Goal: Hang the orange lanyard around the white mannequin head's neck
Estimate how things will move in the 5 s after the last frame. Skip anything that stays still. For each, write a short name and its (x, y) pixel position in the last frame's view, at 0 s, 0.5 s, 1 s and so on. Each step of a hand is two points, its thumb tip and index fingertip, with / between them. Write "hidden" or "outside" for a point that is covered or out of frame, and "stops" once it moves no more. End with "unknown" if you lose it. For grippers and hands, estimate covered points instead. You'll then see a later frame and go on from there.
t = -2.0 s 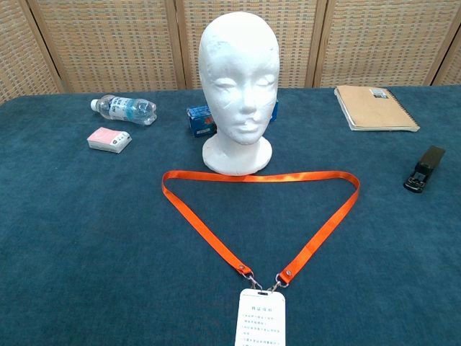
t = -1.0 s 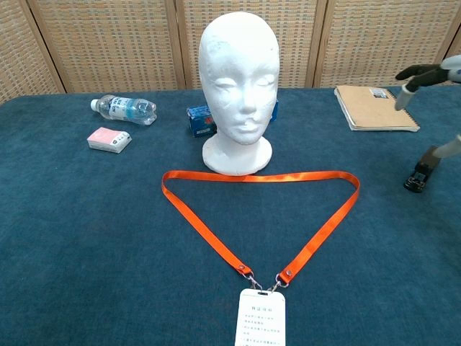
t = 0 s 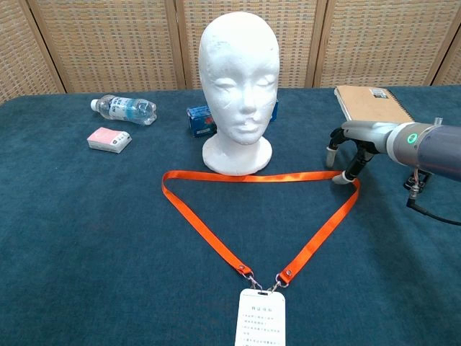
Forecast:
orange lanyard with white badge: (260, 249) (261, 249) (261, 248) (264, 246) (264, 246) (263, 247) (263, 248) (262, 248) (260, 248) (258, 246) (246, 219)
left robot hand: outside outside outside (55, 140)/(79, 109) (137, 164)/(150, 150) (162, 168)/(171, 158) (176, 174)/(182, 165) (179, 180)/(179, 174) (177, 178)/(175, 174) (158, 164)/(157, 160) (147, 113)/(147, 108)
right robot hand: (334, 180)/(329, 166) (334, 179)/(335, 174) (332, 174)/(333, 169) (339, 167)/(339, 162) (336, 167)/(337, 163) (331, 171)/(331, 167) (326, 174)/(327, 169) (326, 173)/(327, 169) (326, 173)/(327, 169) (331, 168)/(331, 164) (317, 107)/(316, 101)

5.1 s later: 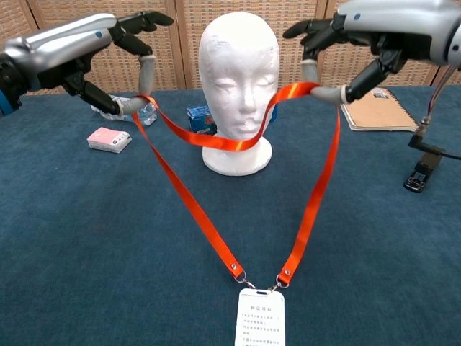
orange lanyard with white badge: (243, 213) (224, 144) (225, 108) (229, 95) (234, 115) (231, 159) stops
left robot hand: (145, 101)/(145, 96) (140, 40)/(135, 34) (145, 3)/(141, 0) (143, 2)/(143, 0) (155, 21)/(154, 0) (136, 37)/(142, 0) (98, 40)/(108, 0) outside outside outside outside
right robot hand: (313, 92)/(313, 86) (297, 6)/(297, 0) outside outside (294, 2)/(281, 0) (318, 9)/(305, 0) (375, 29)/(356, 4) (386, 94)/(355, 55) (316, 202)/(273, 167) (286, 218)/(256, 195) (281, 227)/(254, 208)

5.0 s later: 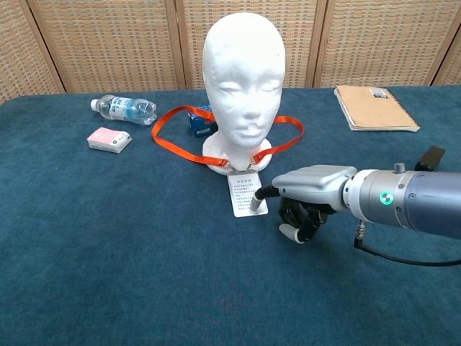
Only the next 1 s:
orange lanyard with white badge: (230, 162) (232, 185) (236, 201)
right robot hand: (281, 227)/(254, 208) (289, 264)/(251, 247) (323, 299)/(286, 297)

